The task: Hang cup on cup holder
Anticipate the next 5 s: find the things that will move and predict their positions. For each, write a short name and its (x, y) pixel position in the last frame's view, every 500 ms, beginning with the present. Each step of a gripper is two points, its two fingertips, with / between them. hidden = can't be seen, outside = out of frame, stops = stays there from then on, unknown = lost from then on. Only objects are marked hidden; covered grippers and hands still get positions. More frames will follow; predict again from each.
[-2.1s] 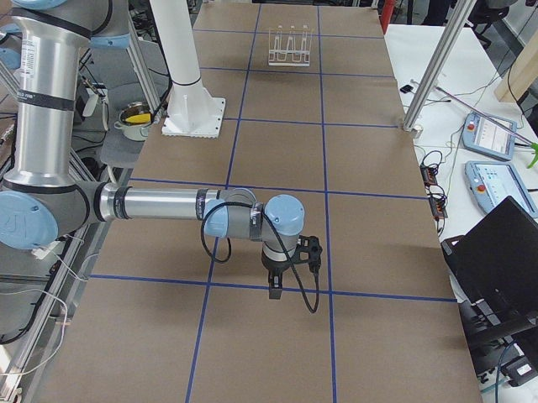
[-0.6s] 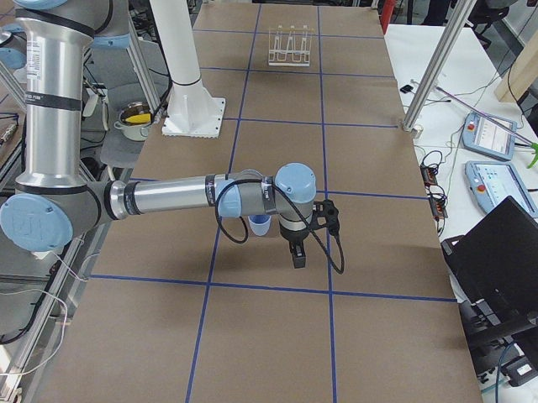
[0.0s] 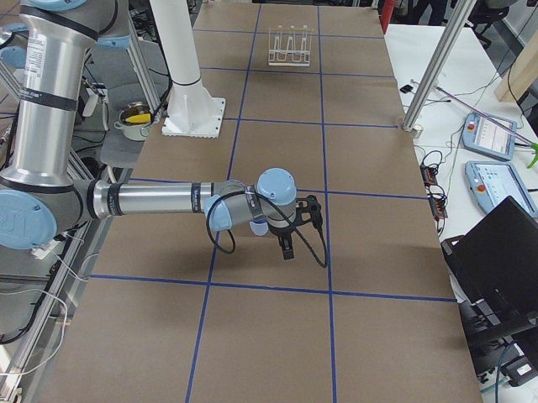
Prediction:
light blue cup: (260, 224) (260, 224) (260, 224) (261, 222) (272, 206) (297, 173) (311, 154) hidden hidden (277, 44) (270, 36)
robot's left gripper: outside outside outside outside outside outside outside (318, 5)/(313, 2) (301, 13)/(300, 2) (284, 26)/(286, 11) (273, 26)/(277, 9)
robot's right gripper: (281, 226)/(287, 253) (269, 210)/(271, 234) (263, 214)/(265, 235) (262, 224)/(262, 228) (270, 213)/(270, 214) (301, 177)/(301, 178) (319, 138)/(320, 139) (316, 107)/(317, 108) (298, 80)/(299, 81) (281, 57)/(281, 58) (270, 43)/(271, 44)

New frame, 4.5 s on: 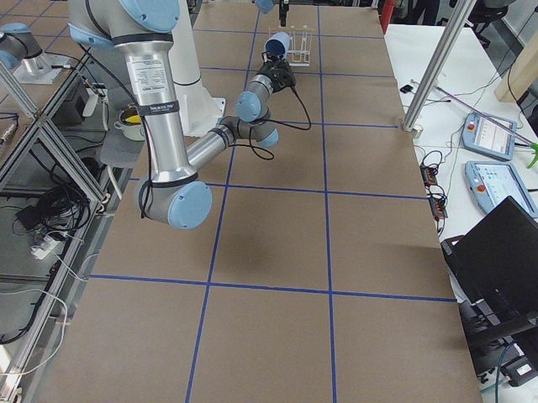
light blue cup: (277, 44) (270, 37) (263, 29) (261, 27) (260, 26) (259, 25) (258, 23) (260, 22) (263, 21) (273, 17) (287, 13)
robot's left gripper: (285, 25)/(288, 11) (273, 26)/(278, 9) (270, 24)/(275, 6) (267, 24)/(271, 6) (263, 25)/(268, 7) (263, 25)/(268, 7) (264, 24)/(267, 10) (264, 24)/(267, 11) (268, 22)/(271, 8) (277, 16)/(280, 2) (289, 13)/(292, 0)
robot's right gripper: (282, 58)/(282, 59) (271, 44)/(272, 45) (265, 42)/(266, 43) (265, 39)/(265, 40) (263, 39)/(264, 40) (261, 38)/(262, 39) (261, 37)/(261, 38) (260, 33)/(262, 36) (254, 31)/(264, 51) (265, 63)/(275, 84) (294, 101)/(299, 125)

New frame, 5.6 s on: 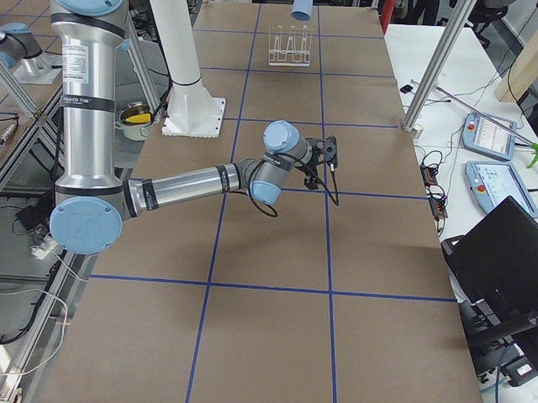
light blue cup: (303, 8) (311, 11) (318, 14) (312, 17) (303, 20) (304, 24) (304, 28) (305, 31) (306, 37) (306, 43) (305, 45)
robot's left gripper: outside outside (324, 3)/(323, 3) (313, 12)/(310, 16) (307, 10)/(304, 16) (305, 17)/(302, 23) (306, 19)/(303, 25) (310, 22)/(307, 29) (311, 29)/(309, 36) (310, 34)/(308, 40) (309, 36)/(307, 43)
robot's right gripper: (317, 156)/(318, 181) (309, 201)/(314, 226) (300, 221)/(306, 246) (298, 224)/(304, 250) (296, 226)/(302, 252) stops

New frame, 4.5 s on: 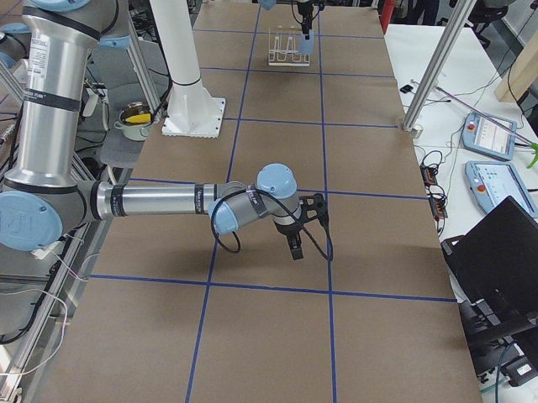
robot's left gripper: (310, 33)/(308, 40) (310, 36)/(307, 43) (310, 36)/(307, 44) (313, 30)/(310, 39) (321, 4)/(316, 14) outside/(312, 5) outside/(305, 3) outside/(296, 0) stops
robot's right gripper: (293, 228)/(299, 254) (293, 228)/(299, 254) (292, 231)/(297, 258) (292, 240)/(295, 267) (286, 249)/(288, 277) (281, 256)/(288, 284) (279, 258)/(287, 286) (281, 256)/(288, 284) (285, 250)/(290, 279) stops

